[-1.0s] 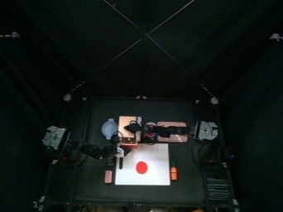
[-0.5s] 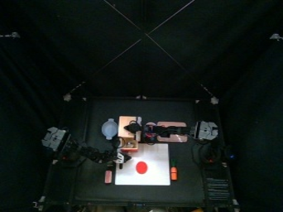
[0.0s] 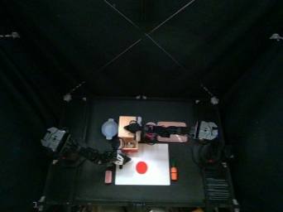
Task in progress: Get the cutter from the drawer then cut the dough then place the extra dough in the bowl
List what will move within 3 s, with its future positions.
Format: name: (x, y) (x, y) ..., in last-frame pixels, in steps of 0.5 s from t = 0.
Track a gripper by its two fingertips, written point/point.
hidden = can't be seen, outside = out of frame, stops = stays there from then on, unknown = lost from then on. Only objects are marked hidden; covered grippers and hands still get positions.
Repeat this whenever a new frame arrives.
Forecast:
robot's left gripper: (128, 156)/(132, 158) (121, 155)/(122, 159) (117, 145)/(116, 152) (117, 143)/(116, 150) (117, 143)/(116, 150) (116, 142)/(116, 149) (116, 141)/(116, 148)
robot's right gripper: (125, 130)/(125, 130) (125, 130)/(125, 130) (122, 140)/(122, 140) (128, 147)/(128, 140) (128, 146)/(129, 138) (129, 146)/(129, 139) (127, 146)/(127, 141)

